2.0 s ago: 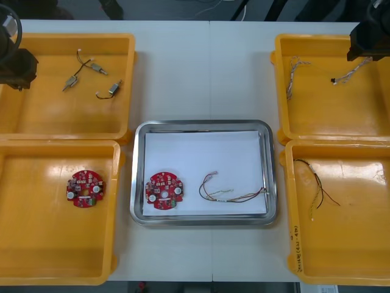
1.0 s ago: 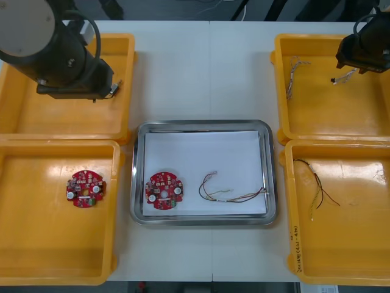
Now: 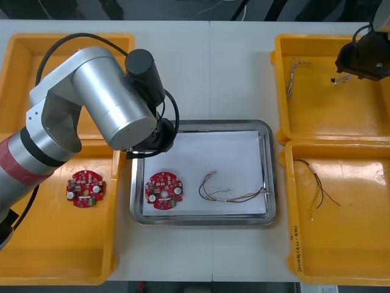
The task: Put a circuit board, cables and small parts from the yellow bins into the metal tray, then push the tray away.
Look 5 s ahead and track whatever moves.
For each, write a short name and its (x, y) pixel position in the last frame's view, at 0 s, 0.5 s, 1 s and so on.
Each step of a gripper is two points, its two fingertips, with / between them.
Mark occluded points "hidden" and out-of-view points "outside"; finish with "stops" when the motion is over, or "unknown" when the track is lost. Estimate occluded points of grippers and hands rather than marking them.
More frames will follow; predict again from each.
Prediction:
white cable bundle: (353, 70) (353, 70) (353, 70) (353, 70) (354, 70) (354, 72) (350, 75) (352, 83) (345, 88) (335, 96) (331, 101)
robot's left gripper: (156, 144)/(151, 144) (163, 151)/(158, 151) (163, 155)/(158, 155) (172, 153)/(153, 155) (171, 152)/(150, 154) (158, 145)/(137, 149) (137, 120)/(114, 125) (113, 105)/(90, 108) (96, 95)/(75, 92) (97, 82)/(77, 82) (97, 84)/(78, 83)
robot's right gripper: (338, 73)/(356, 79) (338, 70)/(356, 76) (339, 70)/(356, 76) (334, 80)/(349, 88) (338, 82)/(344, 86) (340, 85)/(341, 85) (346, 88)/(346, 88) (355, 89)/(355, 89) (351, 94)/(351, 94) (339, 102)/(339, 102) (328, 101)/(347, 108)

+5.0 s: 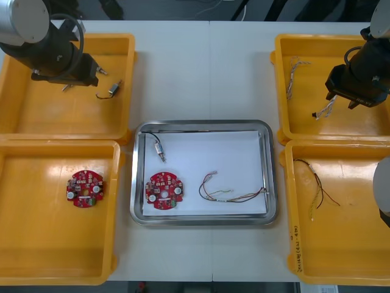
small silver motor with wires: (113, 90) (113, 90) (113, 90) (113, 89) (111, 89) (98, 92) (75, 95) (70, 97) (70, 98) stops
white cable bundle: (331, 101) (331, 101) (331, 101) (331, 101) (331, 101) (331, 101) (331, 101) (332, 101) (337, 97) (353, 86) (351, 88)
robot's left gripper: (97, 84)/(78, 83) (108, 95)/(90, 93) (112, 99)/(94, 96) (105, 97)/(104, 97) (105, 98)/(104, 97) (85, 94)/(84, 93) (58, 98)/(57, 97) (60, 99)/(59, 99) (71, 102)/(55, 101) (72, 103)/(53, 102) (63, 97)/(43, 94)
robot's right gripper: (328, 101)/(347, 108) (334, 98)/(353, 106) (340, 81)/(359, 89) (337, 82)/(354, 90) (333, 86)/(349, 95) (328, 97)/(343, 107) (324, 97)/(337, 106) (331, 100)/(331, 100) (340, 91)/(340, 92) (360, 82)/(360, 82) (354, 77)/(354, 77)

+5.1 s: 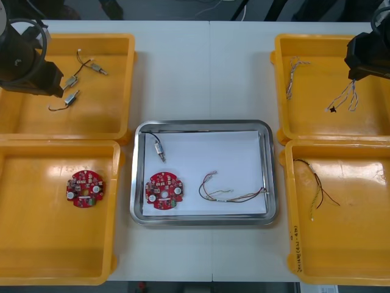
small silver motor with wires: (69, 101) (69, 101) (69, 101) (69, 101) (69, 101) (69, 101) (71, 101) (69, 100) (60, 98) (50, 97) (62, 104)
white cable bundle: (350, 89) (340, 97) (315, 103) (286, 113) (256, 126) (228, 138) (227, 144) (227, 147) stops
robot's left gripper: (61, 96)/(41, 94) (59, 90)/(38, 89) (69, 90)/(51, 87) (74, 97)/(57, 94) (80, 102)/(63, 98) (79, 104)/(66, 102) (76, 103)/(71, 102) (75, 107)/(70, 106) (65, 94)/(60, 92) (54, 101)/(48, 101) (68, 107)/(61, 106)
robot's right gripper: (350, 79)/(351, 80) (336, 90)/(337, 90) (312, 99)/(312, 98) (272, 110)/(272, 110) (236, 123)/(236, 123) (223, 135)/(223, 134) (223, 143)/(223, 143) (221, 148)/(221, 138) (225, 153)/(225, 134) (249, 142)/(251, 121) (275, 116)/(285, 93)

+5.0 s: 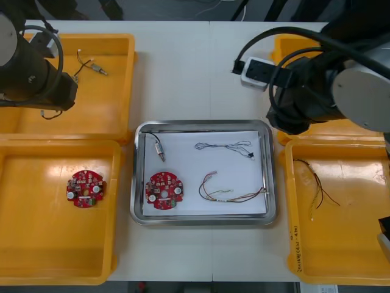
small silver motor with wires: (58, 104) (112, 112) (144, 130) (163, 146) (170, 152) stops
robot's left gripper: (66, 107)/(59, 106) (119, 115)/(112, 115) (152, 132)/(145, 132) (171, 145)/(165, 145) (176, 150)/(170, 149) (177, 152)/(171, 151) (183, 150)/(164, 148) (179, 151)/(160, 149) (170, 131)/(149, 132) (126, 104)/(104, 108) (70, 95)/(46, 98)
robot's right gripper: (271, 116)/(280, 93) (334, 117)/(352, 99) (373, 136)/outside (375, 161)/outside (377, 171)/outside (374, 171)/outside (374, 171)/outside (373, 171)/outside (374, 171)/outside (369, 169)/outside (331, 172)/(351, 166)

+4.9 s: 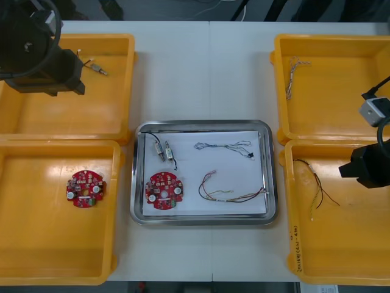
robot's left gripper: (82, 93)/(58, 94) (42, 111)/(18, 116) (26, 142)/(1, 144) (22, 155)/outside stops
robot's right gripper: (340, 172)/(361, 168) (288, 182)/(304, 170) (255, 200)/(268, 181) (230, 211)/(237, 189) (216, 221)/(220, 199) (214, 232)/(217, 210) (209, 233)/(212, 212) (202, 234)/(204, 213) (196, 234)/(198, 213) (202, 233)/(204, 212) (204, 233)/(206, 213)

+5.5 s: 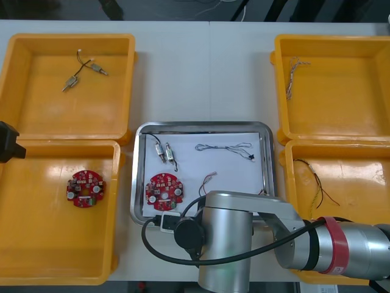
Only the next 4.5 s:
small silver motor with wires: (158, 148) (163, 146) (163, 146) (156, 150) (156, 141) (158, 128) (160, 114) (162, 101) (166, 87) (168, 76)
small silver motor with wires: (171, 156) (174, 154) (174, 154) (168, 157) (168, 148) (170, 134) (172, 121) (174, 107) (177, 93) (178, 82)
white cable bundle: (227, 150) (232, 152) (232, 152) (225, 151) (224, 141) (225, 127) (226, 114) (227, 102) (230, 89) (230, 78)
metal tray with white liner: (204, 175) (206, 175) (206, 175) (201, 176) (201, 167) (204, 152) (205, 137) (207, 123) (209, 107) (209, 95)
red circuit board: (164, 192) (166, 190) (166, 190) (161, 194) (162, 185) (165, 170) (167, 155) (169, 140) (172, 125) (173, 112)
red, black and yellow cable: (227, 194) (229, 196) (229, 196) (224, 196) (224, 185) (226, 169) (227, 154) (229, 140) (231, 125) (231, 112)
robot's right gripper: (206, 229)/(208, 218) (206, 227)/(206, 220) (206, 227)/(206, 220) (204, 228)/(204, 221) (206, 216)/(206, 210) (207, 198)/(207, 192) (209, 181)/(209, 176) (210, 164)/(210, 159) (213, 148)/(213, 144) (213, 134)/(213, 130)

